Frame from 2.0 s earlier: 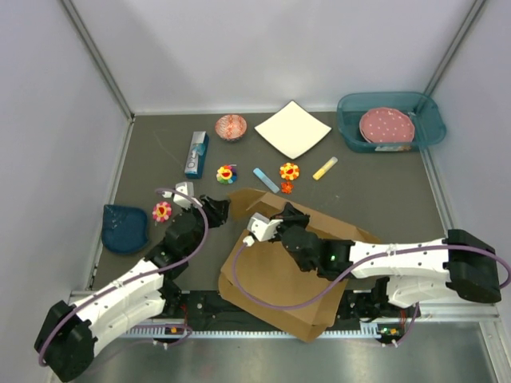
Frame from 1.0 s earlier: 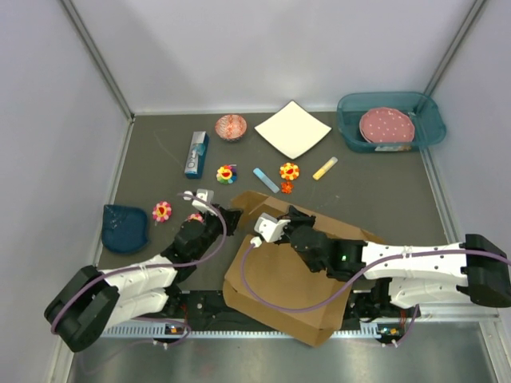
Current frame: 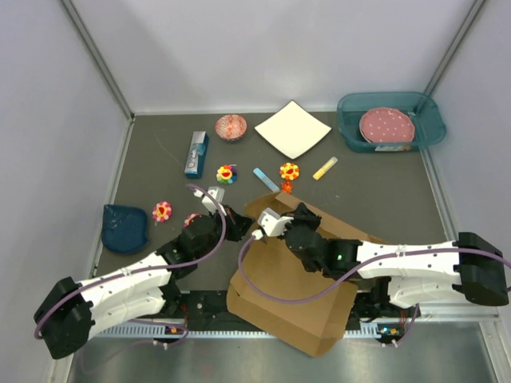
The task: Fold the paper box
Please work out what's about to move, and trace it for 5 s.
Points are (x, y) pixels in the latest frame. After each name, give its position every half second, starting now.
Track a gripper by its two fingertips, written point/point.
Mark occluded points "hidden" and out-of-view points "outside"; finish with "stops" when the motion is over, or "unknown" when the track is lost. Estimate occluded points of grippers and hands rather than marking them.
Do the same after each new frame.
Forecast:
brown cardboard box: (298, 272) (293, 269) (295, 272) (297, 276) (296, 279) (287, 279) (282, 278) (279, 275) stops
robot's left gripper: (254, 218)/(254, 218) (253, 208)/(253, 208) (255, 198)/(255, 198) (264, 206)/(264, 206) (264, 222)/(264, 222) (262, 225)/(262, 225) (249, 216)/(249, 216) (243, 218)/(243, 218) (245, 218)/(245, 218) (246, 222)/(246, 222) (261, 230)/(261, 230)
robot's right gripper: (300, 203)/(300, 203) (302, 200)/(302, 200) (305, 198)/(305, 198) (308, 199)/(308, 199) (305, 206)/(305, 206) (303, 216)/(303, 216) (286, 206)/(286, 206) (283, 209)/(283, 208) (282, 213)/(282, 213) (282, 215)/(282, 215) (290, 214)/(290, 214)

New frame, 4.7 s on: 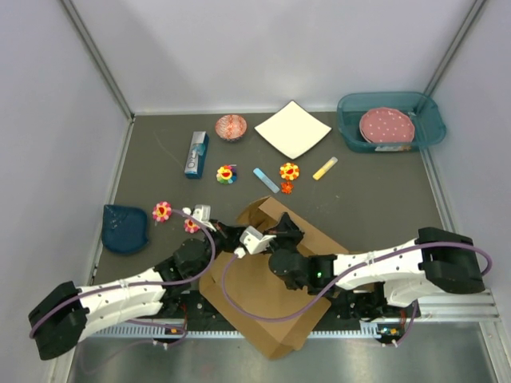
robot's left gripper: (249, 226)/(249, 226) (259, 234)/(264, 235) (234, 226)/(245, 229) (230, 208)/(234, 208) (259, 211)/(263, 212) (255, 219)/(262, 222) (248, 216)/(258, 222) (251, 217)/(264, 225) (248, 219)/(266, 228) (253, 223)/(269, 233) (263, 214)/(278, 225)

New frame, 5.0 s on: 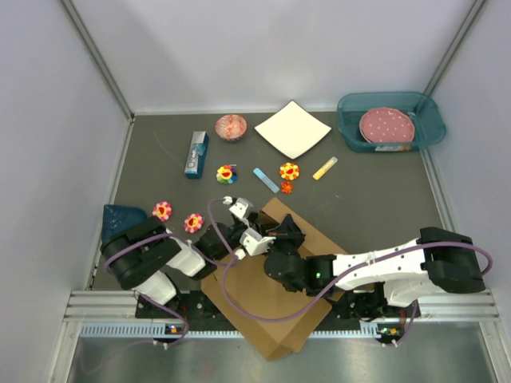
brown cardboard box: (276, 278) (277, 278) (281, 275) (284, 265) (284, 255) stops
robot's left gripper: (265, 214)/(278, 223) (272, 215)/(272, 215) (270, 211)/(270, 211) (263, 200)/(263, 200) (254, 200)/(254, 200) (253, 201)/(253, 201) (252, 202)/(252, 202) (253, 202)/(253, 202) (256, 200)/(256, 200) (249, 205)/(258, 207) (254, 204)/(254, 204)
robot's right gripper: (287, 216)/(287, 216) (282, 222)/(286, 216) (276, 236)/(286, 219) (276, 228)/(294, 209) (275, 183)/(275, 183) (253, 203)/(253, 203) (254, 194)/(254, 194) (248, 185)/(248, 185) (259, 182)/(259, 182) stops

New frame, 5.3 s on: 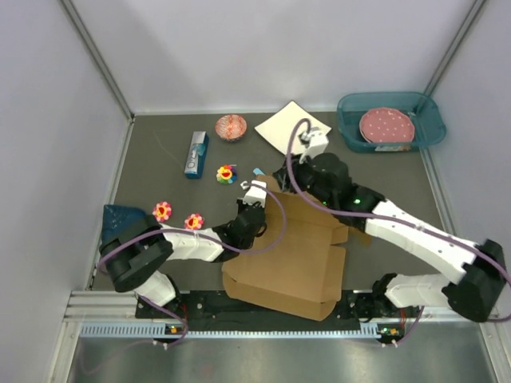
brown cardboard box: (291, 247) (290, 251) (287, 255) (287, 253) (289, 249) (291, 246) (291, 244) (291, 245) (288, 247) (284, 250) (282, 253)
robot's left gripper: (256, 201)/(256, 201) (252, 207)/(252, 207) (254, 207)/(254, 207) (252, 209)/(252, 209) (246, 213)/(246, 213) (243, 211)/(243, 211) stops
robot's right gripper: (276, 171)/(287, 168) (344, 185)/(365, 186) (347, 203)/(371, 203) (341, 205)/(356, 204) (327, 203)/(333, 204) (335, 218)/(351, 221) (333, 226)/(348, 230) (330, 223)/(331, 223) (321, 221)/(335, 219) (350, 195)/(374, 198) (350, 207)/(373, 211)

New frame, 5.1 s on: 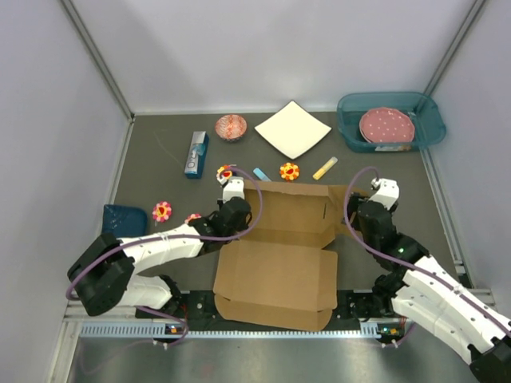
brown cardboard box: (281, 254) (281, 253) (280, 251) (275, 250) (267, 246) (266, 243) (268, 243) (274, 244) (278, 244) (280, 245) (284, 246)
robot's left gripper: (240, 213)/(240, 213) (239, 213)/(239, 213) (238, 212)/(238, 212) (236, 210)/(236, 210) (227, 206)/(227, 206) (226, 202)/(226, 202) (232, 201)/(232, 201) (238, 206)/(238, 206) (239, 206)/(239, 206) (241, 206)/(241, 206) (245, 206)/(245, 206)
robot's right gripper: (349, 206)/(371, 211) (348, 212)/(349, 212) (333, 217)/(333, 217) (327, 213)/(327, 213) (326, 212)/(326, 212) (321, 212)/(321, 212) (310, 221)/(315, 222) (312, 222)/(330, 222) (346, 203)/(358, 204) (327, 216)/(344, 217) (315, 207)/(336, 206)

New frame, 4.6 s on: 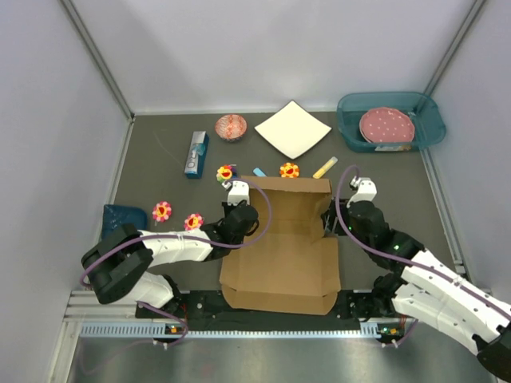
brown cardboard box: (282, 245) (284, 247) (287, 248) (288, 248) (289, 242) (288, 232) (287, 227) (288, 225) stops
robot's left gripper: (243, 206)/(243, 206) (246, 207)/(246, 207) (249, 207)/(249, 207) (250, 208)/(250, 208) (249, 204)/(249, 204) (247, 186)/(247, 186) (245, 194)/(245, 194) (244, 192)/(244, 192) (247, 186)/(247, 186) (245, 191)/(249, 192) (242, 194)/(263, 201)
robot's right gripper: (323, 215)/(341, 214) (315, 207)/(332, 206) (334, 205)/(335, 205) (333, 212)/(335, 212) (335, 207)/(335, 207) (329, 189)/(329, 189) (322, 196)/(330, 196) (319, 202)/(340, 201) (328, 179)/(349, 180) (318, 174)/(337, 176) (318, 173)/(336, 176)

